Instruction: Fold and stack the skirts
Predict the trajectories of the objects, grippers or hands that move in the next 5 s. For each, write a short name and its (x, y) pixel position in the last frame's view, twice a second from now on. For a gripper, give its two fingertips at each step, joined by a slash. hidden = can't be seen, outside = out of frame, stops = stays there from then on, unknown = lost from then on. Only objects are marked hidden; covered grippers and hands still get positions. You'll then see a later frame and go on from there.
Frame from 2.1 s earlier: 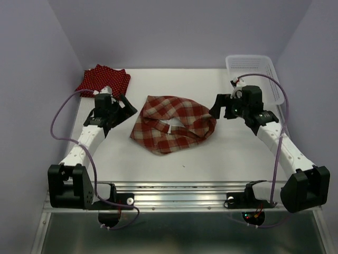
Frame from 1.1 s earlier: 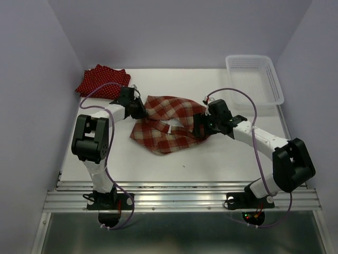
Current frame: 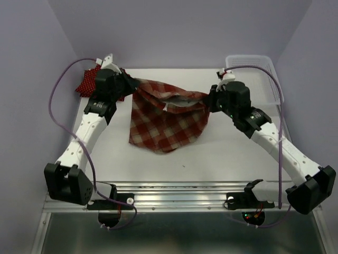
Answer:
red plaid skirt: (166, 116) (172, 73) (176, 70) (174, 107) (171, 112) (171, 112) (174, 118) (173, 126) stops
robot's left gripper: (137, 80)/(137, 80) (123, 22)/(123, 22) (130, 44)/(130, 44) (122, 116)/(135, 107) (128, 111)/(142, 104) (136, 121)/(149, 114) (137, 132)/(150, 124) (143, 130)/(157, 122) (145, 95)/(159, 88) (136, 97)/(149, 90) (129, 100)/(141, 92)
robot's right gripper: (204, 98)/(205, 98) (210, 49)/(210, 49) (217, 59)/(218, 59) (207, 127)/(221, 121) (192, 125)/(204, 120) (183, 142)/(196, 138) (194, 144)/(208, 145) (200, 131)/(214, 130) (189, 102)/(203, 102) (194, 98)/(208, 99) (199, 92)/(213, 93)

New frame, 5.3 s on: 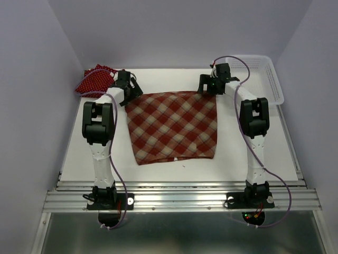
red plaid skirt: (173, 126) (173, 126) (173, 126) (174, 124) (178, 118) (179, 120) (179, 120) (179, 120) (178, 120) (175, 123) (173, 125)
robot's left gripper: (128, 103)/(140, 95) (127, 92)/(141, 84) (123, 92)/(137, 84) (134, 115)/(148, 109) (141, 130)/(155, 123) (136, 128)/(150, 119) (118, 132)/(130, 121) (125, 127)/(125, 127) (125, 127)/(125, 127) (123, 128)/(123, 128) (116, 120)/(116, 120)
robot's right gripper: (199, 93)/(213, 93) (189, 98)/(204, 94) (183, 146)/(198, 141) (191, 145)/(207, 144) (200, 119)/(214, 118) (181, 126)/(194, 117) (179, 150)/(192, 139) (182, 151)/(196, 139) (184, 173)/(193, 158) (188, 168)/(188, 168) (188, 163)/(188, 163)

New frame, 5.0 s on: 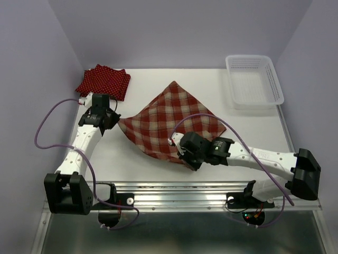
red plaid skirt: (173, 125) (177, 116) (179, 113) (182, 112) (183, 110) (184, 110) (184, 110) (181, 113) (174, 131) (172, 138) (172, 138)
robot's left gripper: (116, 120)/(116, 120) (127, 90)/(127, 90) (147, 74)/(147, 74) (157, 73)/(157, 73) (163, 76)/(163, 76) (162, 76)/(172, 69) (160, 72)/(172, 66) (160, 104)/(172, 99) (144, 137)/(158, 130) (133, 111)/(148, 104) (137, 114)/(144, 111)
robot's right gripper: (188, 163)/(188, 163) (204, 137)/(204, 137) (213, 129)/(213, 129) (218, 122)/(218, 122) (218, 120)/(219, 120) (215, 118)/(226, 116) (198, 116)/(213, 113) (188, 132)/(203, 128) (190, 154)/(203, 147) (196, 140)/(212, 136) (202, 139)/(217, 137)

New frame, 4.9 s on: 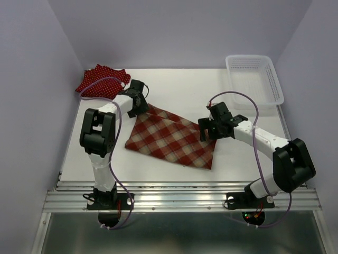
red plaid skirt: (172, 138) (172, 138) (171, 136) (172, 132) (173, 128) (173, 128) (173, 128) (174, 127) (177, 127) (188, 128) (185, 128)
robot's left gripper: (136, 116)/(145, 111) (141, 113)/(141, 113) (138, 104)/(138, 104) (143, 92)/(143, 92) (146, 96)/(151, 94) (135, 94)/(150, 90) (134, 118)/(149, 115) (140, 116)/(147, 115) (144, 118)/(149, 117) (158, 128)/(162, 127) (162, 129)/(165, 127)
robot's right gripper: (202, 138)/(217, 136) (211, 139)/(215, 138) (216, 134)/(216, 134) (218, 133)/(219, 133) (214, 132)/(220, 132) (209, 124)/(226, 127) (205, 141)/(219, 148) (204, 142)/(215, 147) (211, 141)/(213, 142) (219, 126)/(222, 126) (203, 119)/(206, 119)

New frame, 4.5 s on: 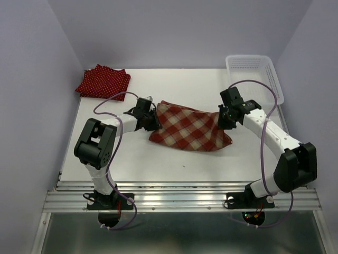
red plaid skirt: (189, 128) (185, 128) (181, 128) (180, 128) (179, 128) (178, 127) (178, 127) (175, 131) stops
robot's left gripper: (158, 128)/(161, 127) (162, 129)/(165, 127) (163, 129)/(166, 128) (163, 130)/(166, 129) (160, 130)/(165, 128) (148, 125)/(159, 120) (138, 117)/(152, 110) (130, 117)/(144, 109) (133, 119)/(147, 111) (158, 119)/(172, 115) (167, 138)/(181, 136)
robot's right gripper: (219, 128)/(222, 128) (205, 119)/(208, 120) (183, 124)/(185, 123) (171, 121)/(173, 121) (160, 121)/(172, 120) (152, 108)/(168, 105) (177, 119)/(192, 114) (162, 140)/(173, 134) (159, 145)/(170, 138) (196, 95)/(210, 95) (176, 109)/(184, 111)

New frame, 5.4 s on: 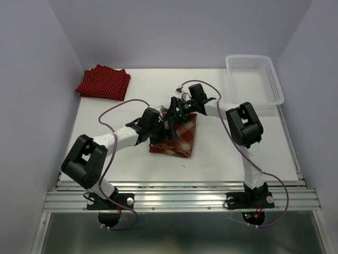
red plaid skirt: (173, 133) (172, 127) (175, 124) (175, 123) (175, 123) (177, 120) (159, 108) (136, 94) (115, 81) (111, 82) (109, 83)
robot's left gripper: (164, 140)/(178, 138) (156, 124)/(169, 119) (158, 100)/(172, 98) (148, 120)/(163, 118) (149, 124)/(164, 122) (160, 120)/(162, 120) (146, 97)/(147, 97) (116, 72)/(118, 73) (105, 64)/(106, 65) (96, 61)/(98, 62) (85, 65)/(100, 70)
robot's right gripper: (163, 119)/(171, 122) (176, 117)/(187, 121) (184, 117)/(195, 122) (192, 108)/(206, 111) (194, 113)/(208, 116) (195, 116)/(209, 117) (198, 115)/(213, 116) (200, 115)/(217, 116) (201, 115)/(217, 116) (199, 112)/(215, 113) (196, 109)/(212, 110)

